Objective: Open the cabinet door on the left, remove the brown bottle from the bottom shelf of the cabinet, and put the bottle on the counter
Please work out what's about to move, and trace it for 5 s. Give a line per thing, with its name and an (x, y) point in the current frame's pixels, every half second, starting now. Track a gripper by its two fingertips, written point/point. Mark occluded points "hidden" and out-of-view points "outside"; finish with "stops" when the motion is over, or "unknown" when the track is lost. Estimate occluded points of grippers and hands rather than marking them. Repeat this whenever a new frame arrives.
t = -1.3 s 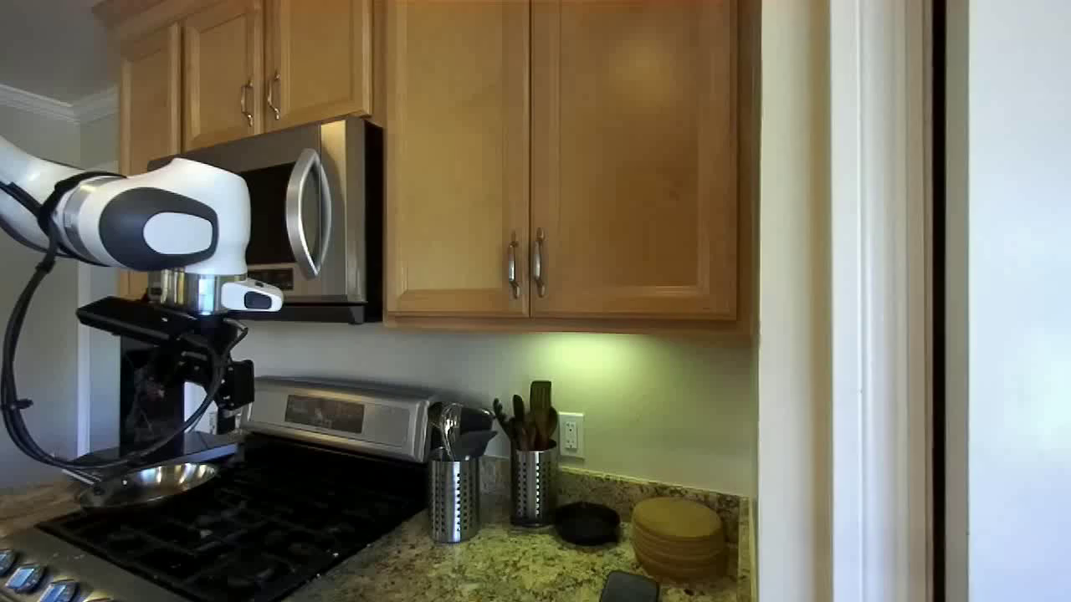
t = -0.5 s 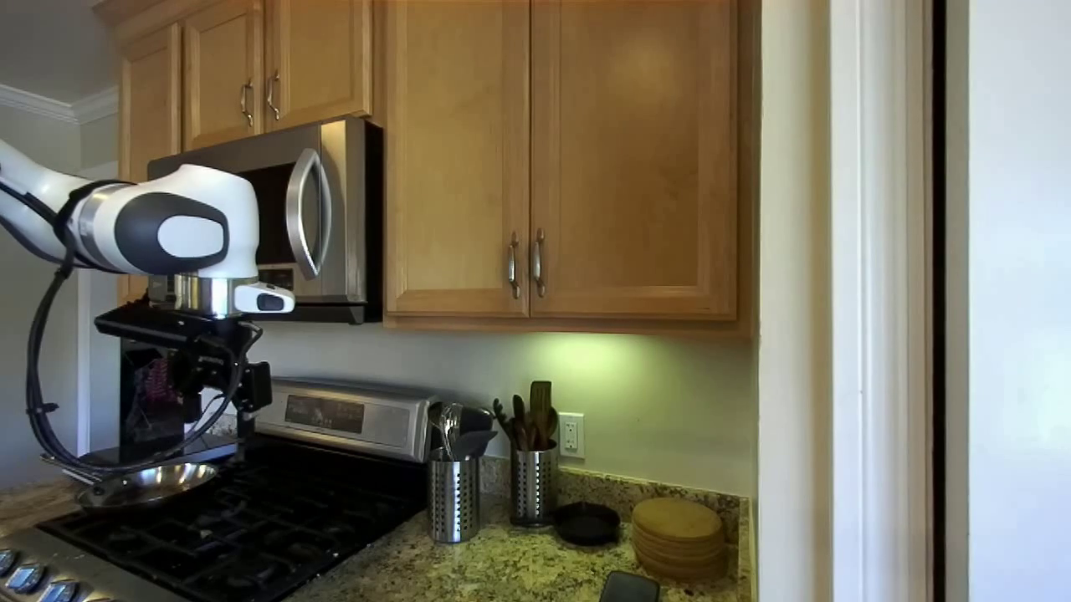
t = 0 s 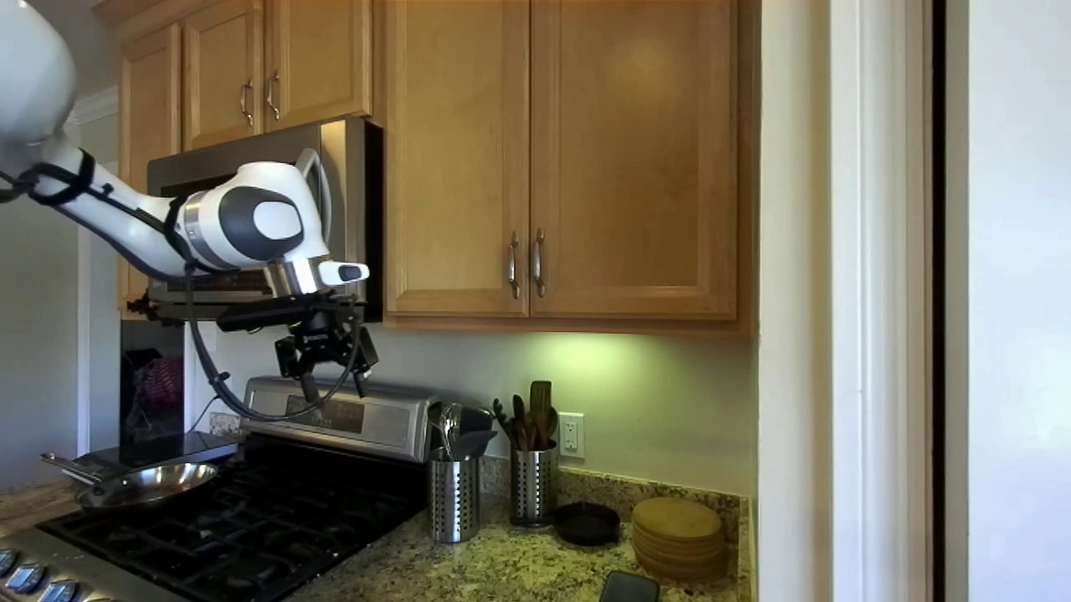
wooden cabinet door: (457, 157) (457, 157) (457, 157) (457, 157) (457, 157) (457, 157) (457, 157) (457, 157) (457, 157) (453, 157) (433, 157)
gripper: (364, 395)/(316, 400) (409, 374)/(364, 383) (414, 368)/(370, 376) (451, 307)/(412, 315) (480, 259)/(443, 267) (507, 265)/(471, 271) (526, 268)/(495, 274) (520, 267)/(505, 269) (519, 269)/(511, 270) (512, 267)/(505, 269) (482, 265)/(477, 267)

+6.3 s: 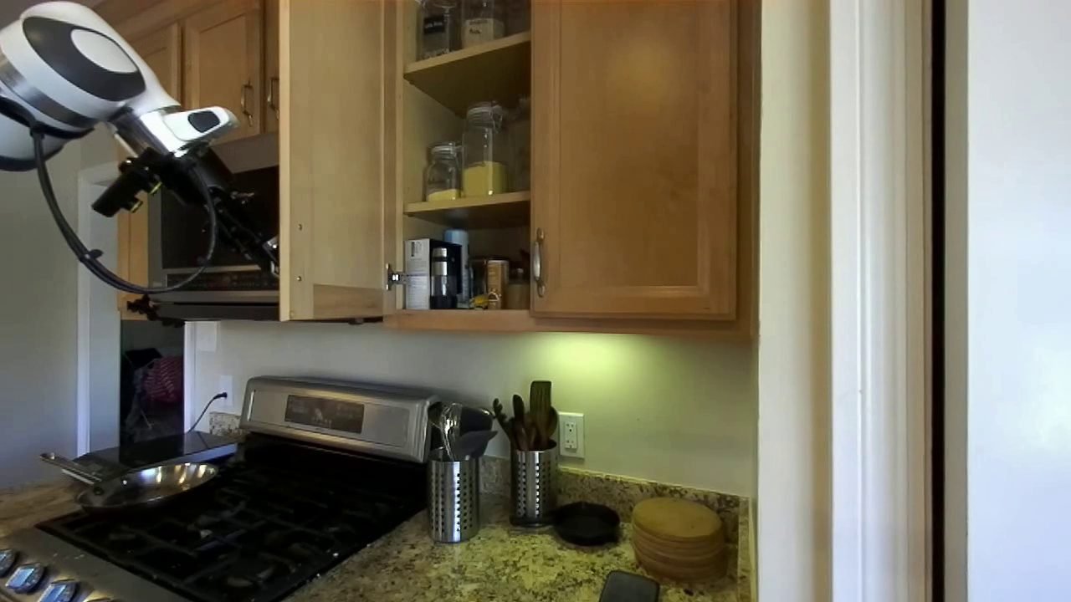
wooden cabinet door: (333, 159) (331, 159) (331, 159) (330, 159) (330, 159) (328, 159) (326, 159) (306, 159) (298, 159) stops
gripper: (286, 262)/(275, 267) (275, 275)/(240, 281) (256, 330)/(210, 333) (293, 343)/(249, 349) (393, 337)/(349, 348) (418, 310)/(373, 320) (390, 297)/(341, 306) (352, 292)/(297, 300) (366, 314)/(314, 322) (381, 331)/(331, 340) (381, 332)/(331, 340)

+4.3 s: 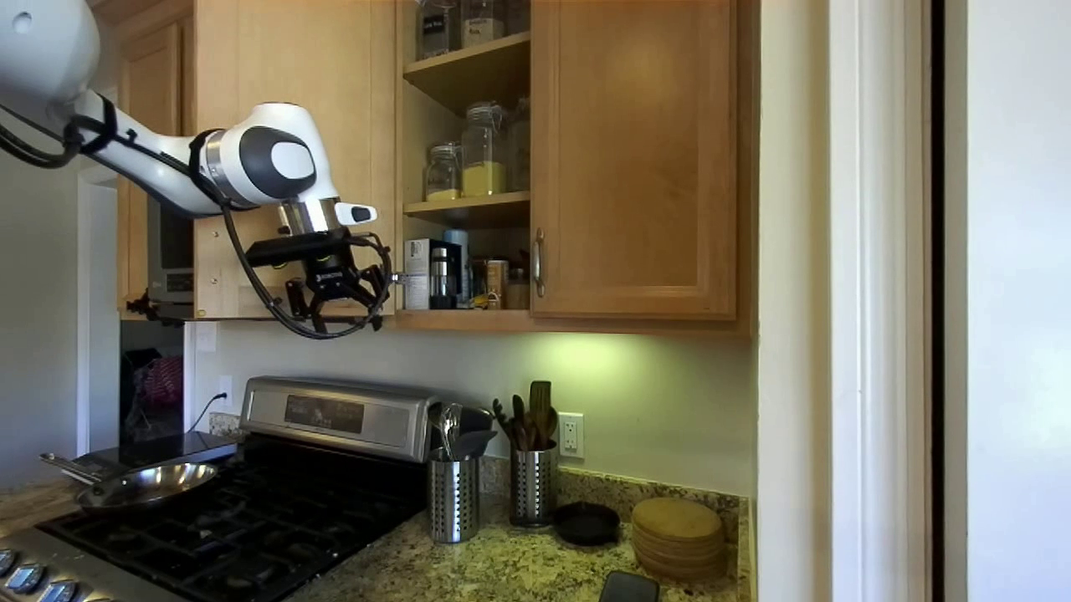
gripper: (378, 328)/(328, 337) (381, 332)/(331, 340) (381, 332)/(331, 340) (399, 311)/(352, 320) (456, 268)/(414, 282) (472, 250)/(433, 265) (472, 249)/(434, 264) (473, 258)/(436, 272) (480, 265)/(444, 278) (483, 275)/(449, 284) (492, 273)/(460, 280)

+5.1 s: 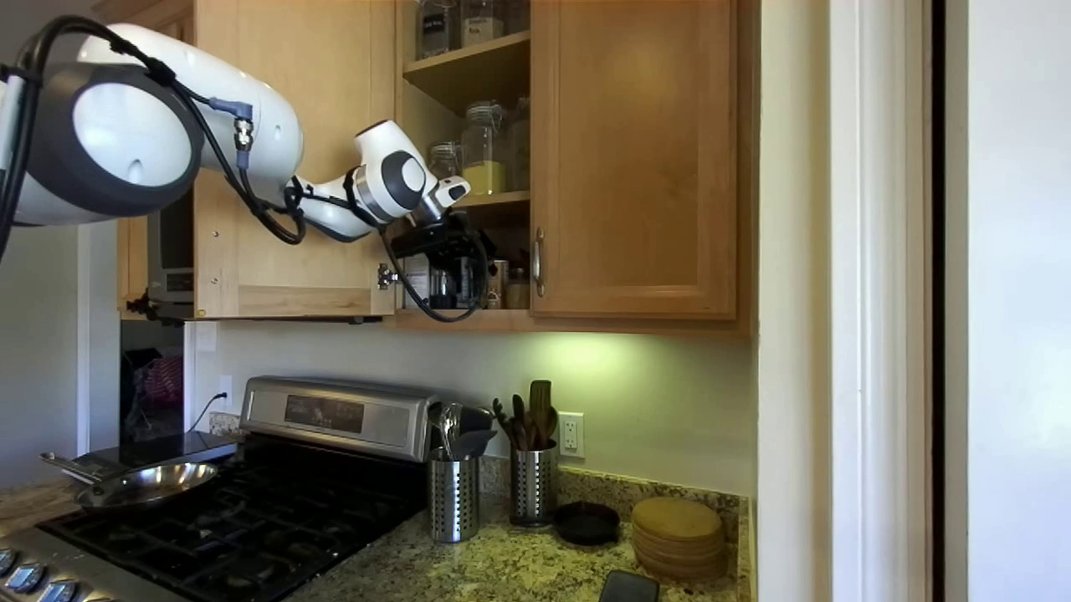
brown bottle: (497, 284) (497, 284) (497, 284) (496, 284) (491, 281) (478, 272) (465, 277) (456, 304) (447, 330) (444, 344) (444, 350)
gripper: (494, 274)/(463, 280) (503, 275)/(472, 281) (510, 276)/(480, 281) (505, 281)/(488, 284) (503, 279)/(486, 282) (488, 261)/(471, 264) (472, 262)/(454, 266) (454, 285)/(435, 288) (450, 321)/(433, 323) (453, 347)/(437, 348) (453, 346)/(437, 347)

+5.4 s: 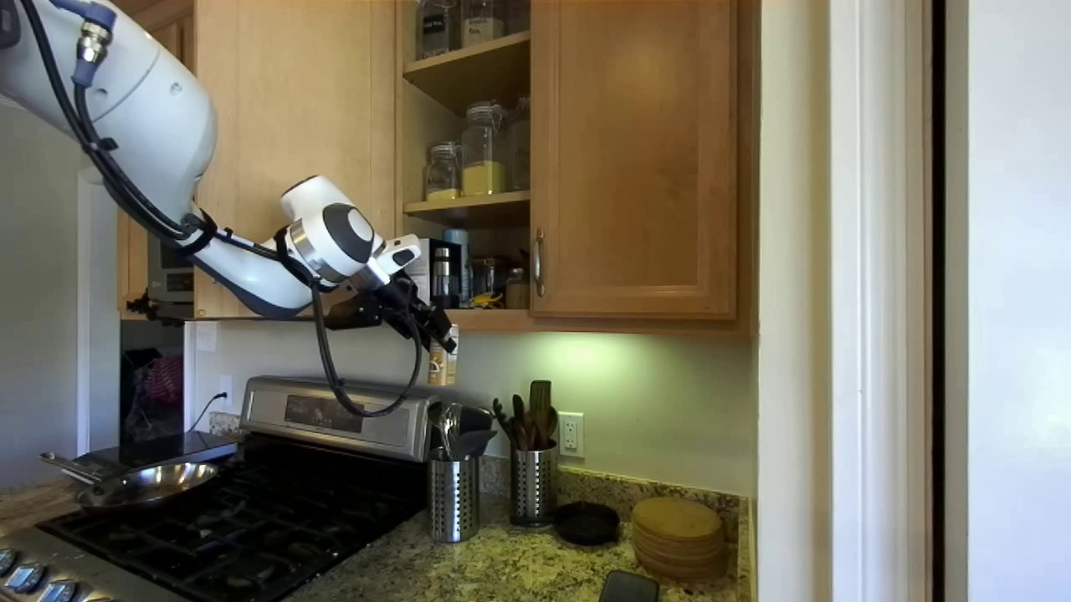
brown bottle: (444, 355) (437, 360) (422, 397) (413, 430) (412, 453) (412, 477) (418, 495) (421, 519) (423, 545) (422, 558) (422, 560)
gripper: (452, 349)/(436, 349) (447, 352)/(430, 353) (429, 392)/(412, 392) (421, 424)/(404, 422) (415, 460)/(399, 456) (417, 474)/(401, 469) (425, 487)/(408, 482) (425, 516)/(408, 511) (427, 547)/(409, 542) (431, 554)/(406, 546) (416, 529)/(382, 518)

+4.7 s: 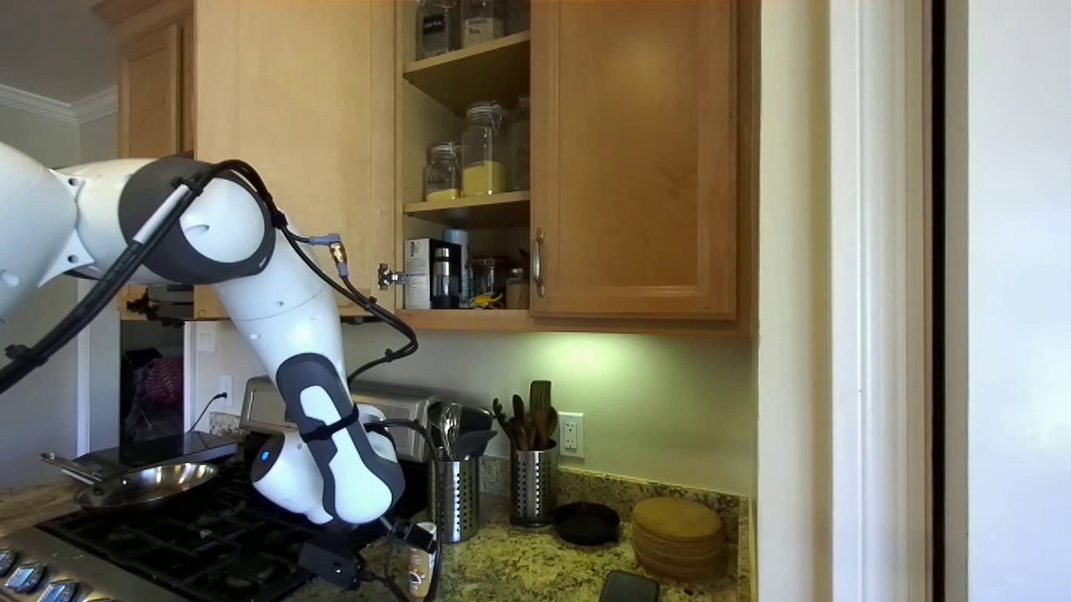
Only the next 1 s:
gripper: (430, 550)/(400, 540) (410, 516)/(375, 506) (408, 500)/(370, 490)

